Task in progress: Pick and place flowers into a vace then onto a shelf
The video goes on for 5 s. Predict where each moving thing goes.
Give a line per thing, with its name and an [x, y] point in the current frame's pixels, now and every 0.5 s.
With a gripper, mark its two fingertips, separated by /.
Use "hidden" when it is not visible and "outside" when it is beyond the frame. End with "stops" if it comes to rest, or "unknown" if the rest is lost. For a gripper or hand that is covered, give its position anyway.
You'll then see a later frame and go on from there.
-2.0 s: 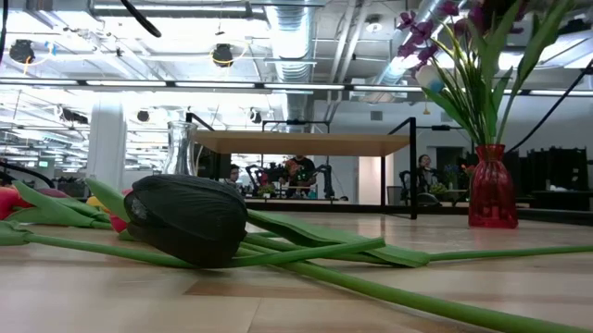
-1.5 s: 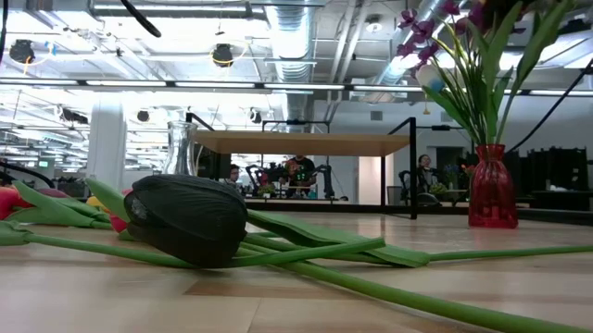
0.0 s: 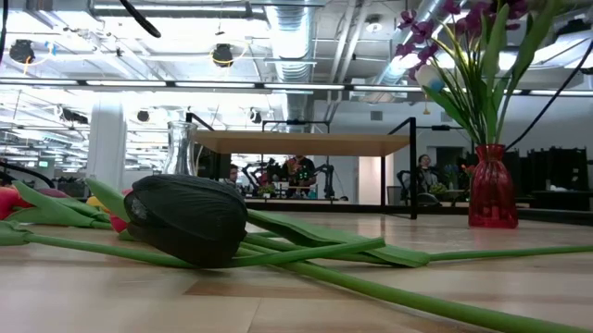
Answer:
robot's right gripper: outside/[491, 11] outside/[494, 2] outside outside outside outside outside outside outside outside outside

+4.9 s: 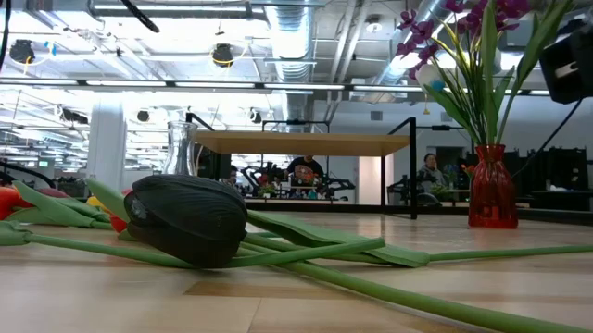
yellow and red tulip: [181, 218] [181, 218] [181, 218] [181, 218] [181, 218] [181, 218] [181, 218] [185, 214] [196, 195] [214, 92] [213, 0]
robot's left gripper: outside [122, 50]/[89, 18] [116, 134]/[100, 122] [112, 187]/[90, 184] [132, 194]/[112, 196] [135, 196]/[115, 198] [126, 225]/[103, 230] [120, 214]/[116, 215] [129, 191]/[127, 191] [144, 73]/[142, 73] outside

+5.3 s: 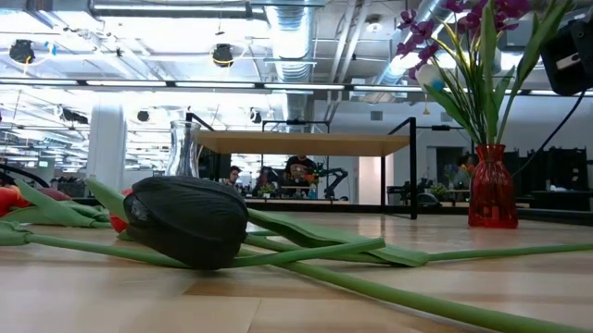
yellow and red tulip: hidden hidden hidden hidden hidden [180, 8] [195, 49] [219, 85] [235, 74] hidden hidden
robot's left gripper: outside outside outside outside outside [137, 38]/[137, 38] [142, 46]/[142, 46] [172, 55]/[172, 55] outside outside outside
robot's right gripper: outside outside outside outside outside outside outside outside/[557, 20] outside/[538, 26] outside/[510, 43] outside/[508, 45]

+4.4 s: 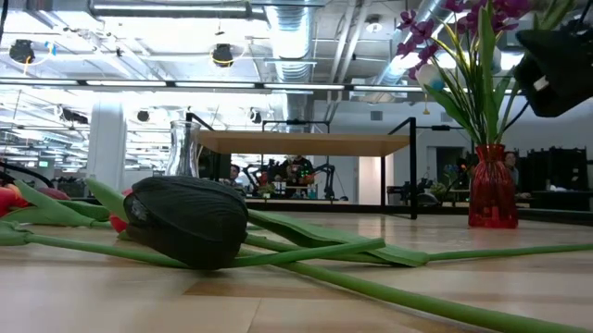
yellow and red tulip: hidden hidden hidden [160, 23] [158, 32] [166, 49] [177, 65] [181, 73] [182, 75] [183, 81] [190, 95]
robot's left gripper: outside outside outside outside [124, 3]/[124, 3] [138, 8]/[138, 8] [159, 23]/[159, 23] [165, 30]/[165, 30] [165, 33]/[165, 33] [172, 34]/[164, 39] [176, 33]/[156, 46]
robot's right gripper: outside/[518, 37] outside/[508, 45] outside/[508, 45] outside/[508, 45] outside/[508, 45] outside/[508, 45] outside/[508, 47] outside/[508, 48] [525, 34]/[478, 86] stops

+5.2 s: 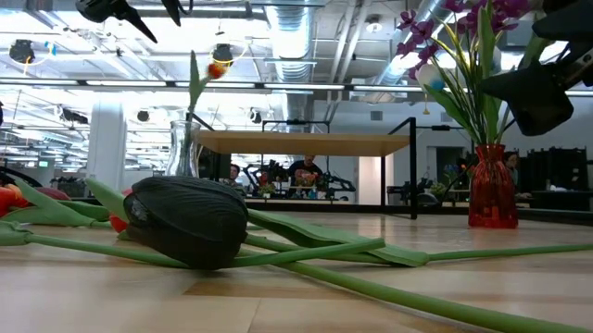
dark red tulip: [144, 215] [144, 215] [144, 215] [144, 215] [144, 215] [144, 215] [150, 215] [160, 206] [167, 165] [193, 99] [241, 29]
robot's left gripper: [179, 28]/[157, 43] [177, 24]/[158, 41] [144, 44]/[108, 36] [96, 111]/[49, 109] [66, 165]/[26, 166] [57, 195]/[29, 202] [62, 214]/[27, 225] [67, 197]/[65, 198] [88, 137]/[87, 137] [111, 83]/[110, 83] [191, 7]/[191, 8]
robot's right gripper: [531, 34]/[481, 86] [533, 42]/[483, 93] [533, 44]/[483, 94] [555, 36]/[495, 90] [555, 33]/[495, 88] [554, 35]/[495, 89] [555, 36]/[495, 90] [555, 36]/[495, 90] [555, 36]/[495, 90] [557, 52]/[499, 104] [557, 52]/[498, 103]

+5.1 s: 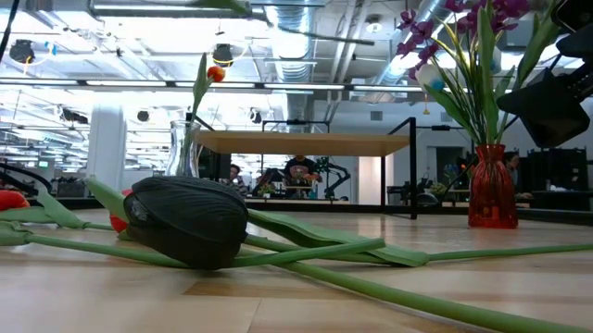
dark red tulip: [258, 13] hidden [151, 5] [140, 2] [140, 11] [151, 30] [163, 48] [167, 57] [168, 60] stops
robot's left gripper: outside outside outside outside outside outside outside outside outside stops
robot's right gripper: [556, 52]/[498, 103] [551, 46]/[495, 99] [509, 60]/[472, 107] [505, 62]/[469, 108] [505, 62]/[469, 108] [506, 64]/[470, 109] stops

